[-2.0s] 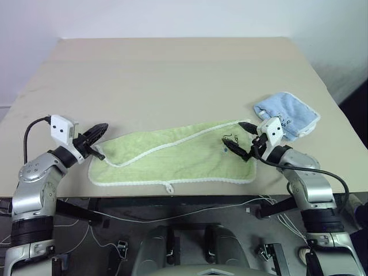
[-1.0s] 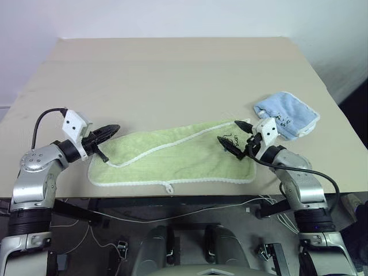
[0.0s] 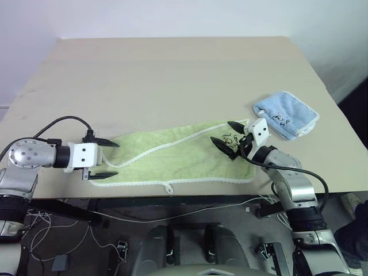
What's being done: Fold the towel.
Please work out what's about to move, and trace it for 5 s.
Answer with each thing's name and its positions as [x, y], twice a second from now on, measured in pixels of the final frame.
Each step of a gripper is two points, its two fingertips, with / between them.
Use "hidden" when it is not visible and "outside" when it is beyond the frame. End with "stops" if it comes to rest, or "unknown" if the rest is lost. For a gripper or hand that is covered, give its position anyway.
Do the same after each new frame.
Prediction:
green towel with white trim: [177, 156] [177, 156] [177, 156] [177, 156] [177, 156] [177, 141] [177, 115] [172, 112] [169, 124] [165, 137] [165, 136]
left gripper: [120, 146]/[119, 173] [120, 147]/[116, 163] [120, 148]/[119, 152] [118, 151]/[118, 155] [116, 153]/[118, 157] [111, 126]/[112, 129] [101, 80]/[103, 82] [96, 87]/[98, 89] [93, 112]/[96, 114] [91, 136]/[93, 138] [97, 134]/[99, 136]
right gripper: [227, 122]/[210, 137] [227, 122]/[210, 137] [232, 122]/[215, 137] [240, 114]/[229, 130] [240, 112]/[236, 124] [245, 98]/[244, 103] [252, 70]/[254, 74] [253, 74]/[254, 78] [250, 96]/[251, 100] [247, 117]/[247, 122] [237, 110]/[236, 115]

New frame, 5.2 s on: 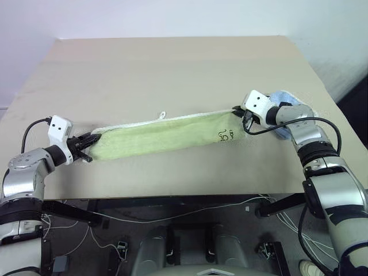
green towel with white trim: [166, 135] [166, 135] [166, 135] [166, 135] [166, 135] [166, 135] [183, 132] [181, 132] [172, 134] stops
left gripper: [99, 133]/[102, 135] [82, 122]/[103, 130] [84, 112]/[106, 123] [130, 131]/[144, 149] [138, 134]/[151, 153] [138, 136]/[152, 154] [138, 136]/[152, 154] [140, 136]/[154, 154] [141, 138]/[155, 155] [141, 145]/[156, 159] [138, 151]/[148, 155]
right gripper: [232, 108]/[232, 112] [248, 95]/[234, 113] [250, 118]/[235, 120] [234, 139]/[230, 131] [235, 136]/[228, 120] [233, 129]/[232, 125] [249, 118]/[248, 114] [224, 125]/[223, 123] [198, 131]/[194, 133] [209, 114]/[197, 127] [207, 108]/[200, 115]

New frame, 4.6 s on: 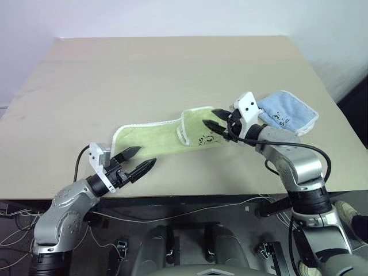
green towel with white trim: [172, 134] [172, 134] [172, 134] [172, 134] [172, 134] [167, 133] [136, 125] [166, 132] [169, 133] stops
left gripper: [141, 147]/[156, 158] [137, 151]/[146, 154] [132, 156]/[136, 151] [124, 150]/[127, 140] [124, 143]/[126, 139] [116, 144]/[118, 141] [86, 108]/[88, 105] [186, 132]/[188, 132] [179, 130]/[192, 137] [157, 119]/[169, 125] [152, 127]/[157, 128]
right gripper: [211, 111]/[202, 120] [206, 107]/[200, 113] [200, 104]/[198, 106] [202, 100]/[200, 102] [206, 101]/[204, 103] [206, 100]/[205, 102] [209, 98]/[208, 100] [214, 99]/[213, 101] [216, 99]/[214, 101] [198, 107]/[196, 109] [181, 127]/[179, 128]

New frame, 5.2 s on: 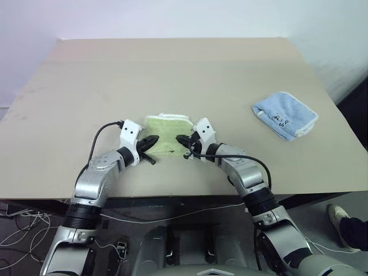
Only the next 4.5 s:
green towel with white trim: [170, 134] [170, 134] [170, 134] [175, 134] [181, 135] [171, 130] [119, 121] [69, 123] [59, 124] [59, 124]
left gripper: [158, 136]/[159, 137] [136, 124]/[139, 120] [139, 135]/[144, 128] [155, 139]/[161, 131] [162, 144]/[164, 141] [152, 132]/[155, 129] [106, 124]/[108, 121] [63, 134]/[65, 131] [47, 145]/[49, 137] [86, 124]/[105, 122]
right gripper: [177, 136]/[176, 137] [188, 123]/[186, 125] [198, 112]/[197, 114] [201, 112]/[199, 114] [201, 112]/[199, 114] [201, 111]/[199, 113] [200, 110]/[198, 112] [199, 109]/[197, 112] [191, 112]/[189, 113] [196, 110]/[194, 112]

